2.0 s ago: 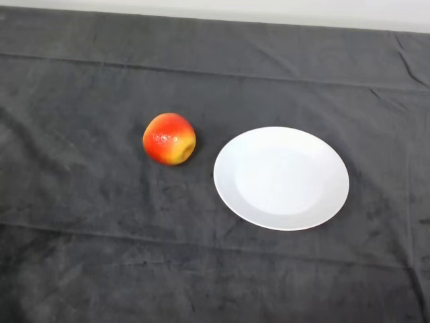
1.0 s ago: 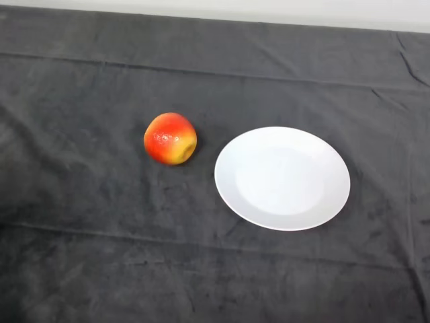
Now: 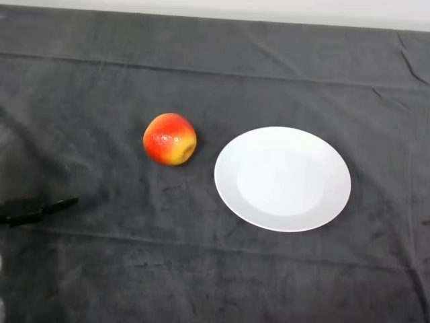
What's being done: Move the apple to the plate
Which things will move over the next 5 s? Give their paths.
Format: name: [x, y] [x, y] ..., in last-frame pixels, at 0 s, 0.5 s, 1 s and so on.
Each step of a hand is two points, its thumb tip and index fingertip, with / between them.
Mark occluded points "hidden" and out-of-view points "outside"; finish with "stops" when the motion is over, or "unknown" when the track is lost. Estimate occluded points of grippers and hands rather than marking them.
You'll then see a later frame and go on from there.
red and yellow apple: [169, 138] [169, 138] [169, 138] [169, 138] [169, 138] [169, 138] [169, 138] [169, 137] [187, 143] [186, 141] [192, 114]
black robot hand: [77, 200]/[0, 91] [121, 174]/[15, 67] [159, 186]/[74, 79] [177, 175]/[100, 66] [195, 178]/[123, 71] [209, 182]/[144, 74] [210, 183]/[148, 77] [209, 186]/[148, 85] [200, 170]/[184, 118] [193, 164]/[181, 116] [199, 138]/[187, 90]

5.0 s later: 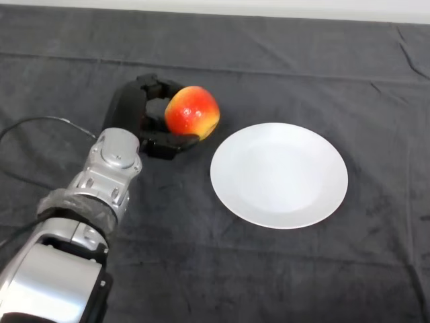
red and yellow apple: [192, 114] [239, 123] [286, 139] [302, 159] [296, 167] [291, 170] [302, 166] [299, 165] [298, 166] [300, 172] [304, 175]
black robot hand: [199, 138]/[187, 90] [243, 149]/[239, 98] [283, 164]/[294, 113] [294, 184]/[314, 133] [282, 195]/[307, 141] [265, 207]/[284, 90] [247, 133]/[216, 0] [175, 155]/[55, 0] [64, 156]/[0, 34] outside outside

